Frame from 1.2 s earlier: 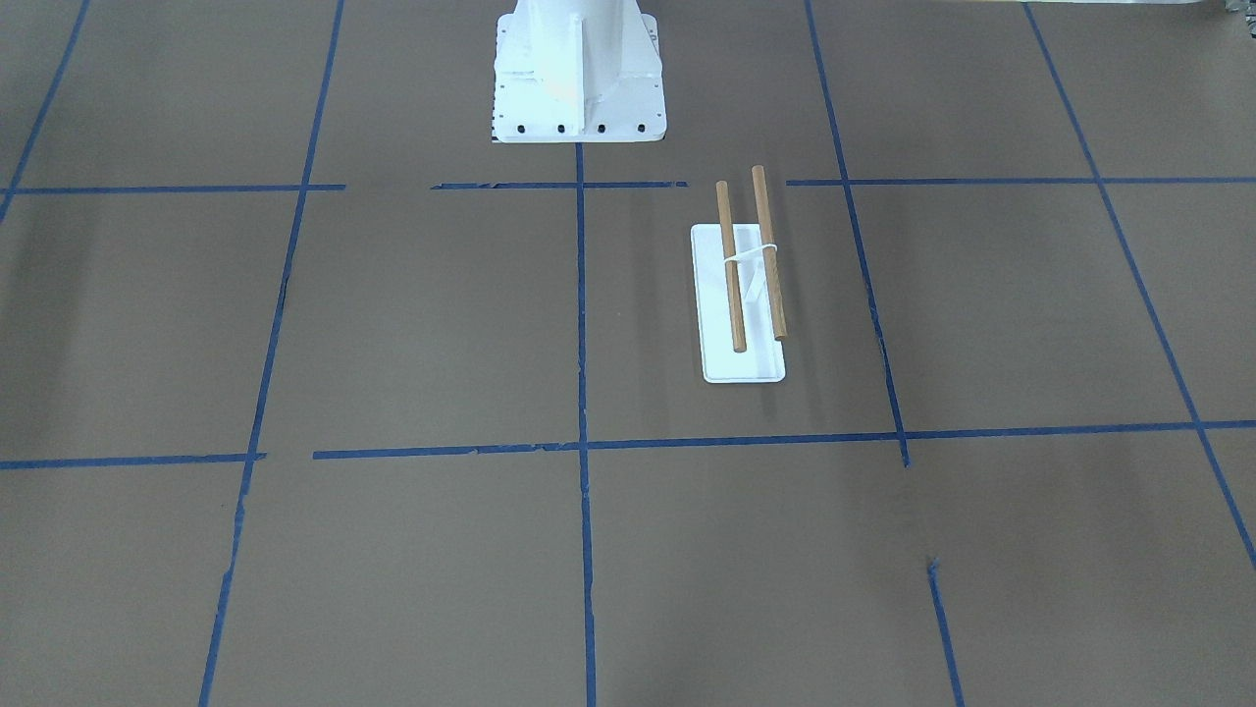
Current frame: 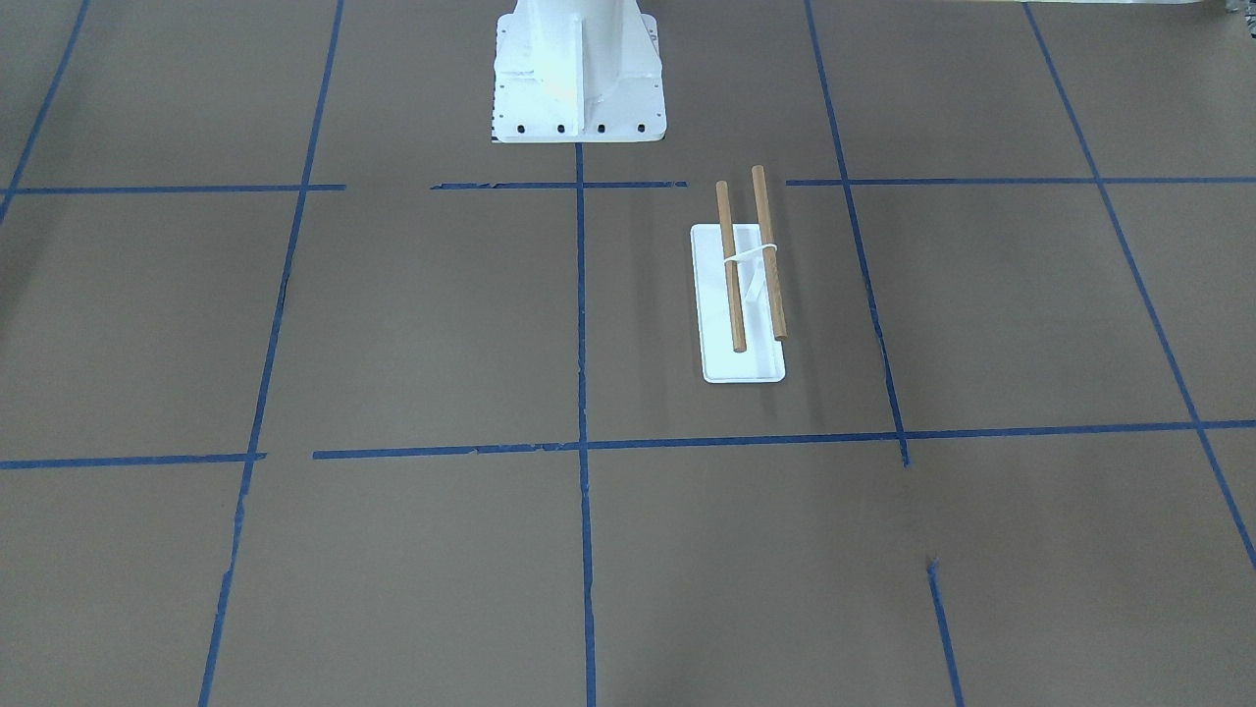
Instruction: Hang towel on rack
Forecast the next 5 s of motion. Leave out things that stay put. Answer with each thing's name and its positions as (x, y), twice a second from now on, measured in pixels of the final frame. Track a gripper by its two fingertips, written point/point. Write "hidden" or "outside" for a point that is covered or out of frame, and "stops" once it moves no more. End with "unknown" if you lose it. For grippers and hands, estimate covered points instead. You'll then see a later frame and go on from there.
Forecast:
purple towel: hidden hidden hidden hidden hidden (28, 450) (179, 404) (383, 343) (551, 287) (597, 251) (600, 245)
robot's left gripper: outside outside outside outside outside outside outside/(1195, 334) (1149, 389)/(1071, 350) (901, 369)/(850, 318) (707, 307)/(664, 250) (649, 298)/(604, 243)
robot's right gripper: outside outside outside outside outside outside (248, 437)/(234, 445) (486, 339)/(474, 346) (572, 268)/(562, 276) (611, 237)/(602, 245) (615, 230)/(607, 238)

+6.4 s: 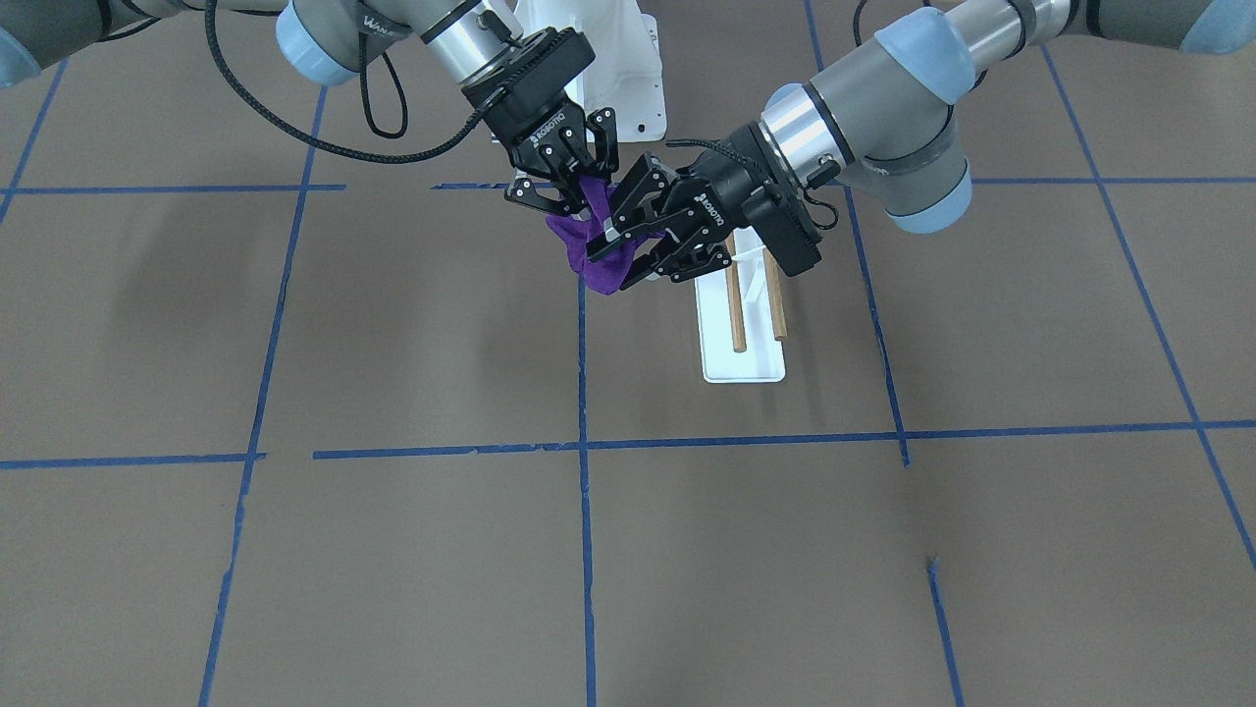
purple towel: (600, 240) (613, 269) (626, 299) (639, 329) (625, 321) (610, 311) (594, 253) (629, 250) (668, 253) (704, 256) (716, 261)
robot's left gripper: (614, 282)/(587, 254) (602, 270)/(599, 267) (603, 269)/(601, 267) (604, 278)/(602, 276) (600, 278)/(598, 276) (587, 269)/(584, 268) (570, 193)/(567, 191) (608, 153)/(606, 152) (694, 182)/(692, 182) (789, 221)/(788, 222) (857, 242)/(856, 243)
robot's right gripper: (618, 225)/(609, 233) (618, 224)/(609, 232) (623, 209)/(604, 228) (630, 172)/(570, 229) (539, 152)/(464, 202) (315, 174)/(216, 207) (98, 222)/outside outside outside stops

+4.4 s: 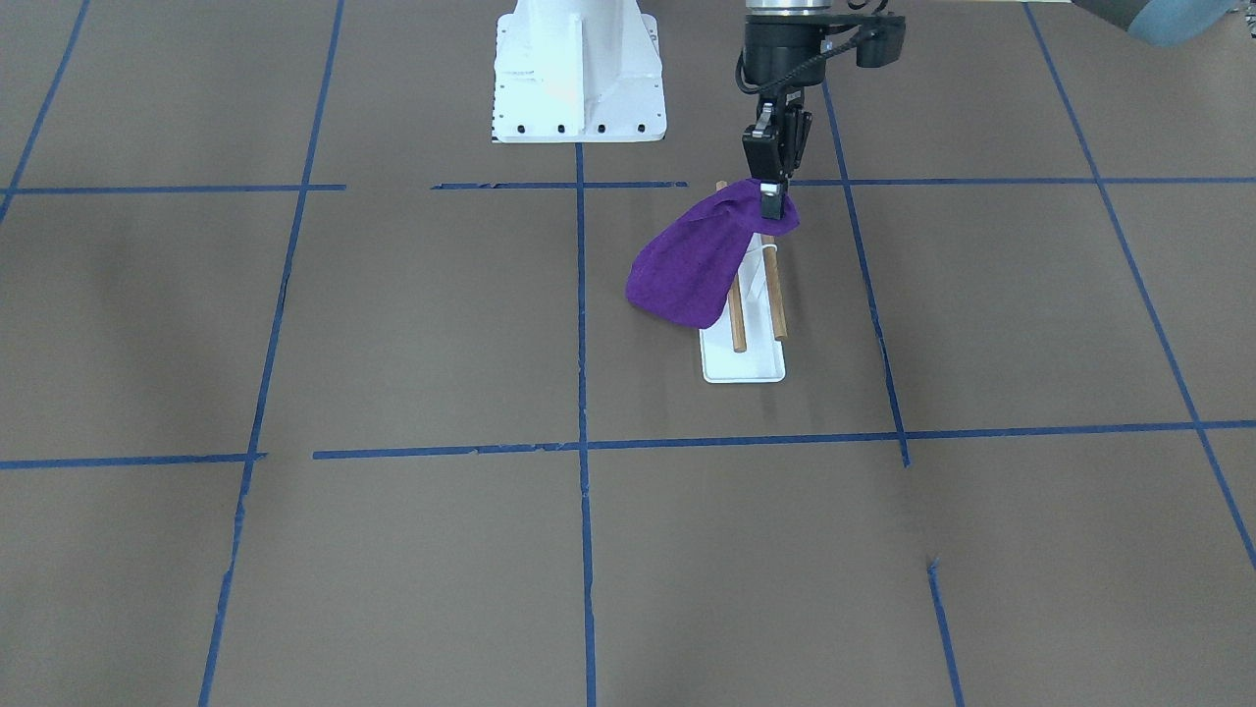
purple towel: (703, 255) (714, 260) (726, 265) stops
robot's left gripper: (775, 218)/(774, 219) (851, 238)/(851, 239) (876, 268)/(875, 269) (900, 247)/(881, 275) (941, 227)/(897, 265) (1046, 240)/(974, 269) (1201, 264)/(1111, 276) outside outside outside outside

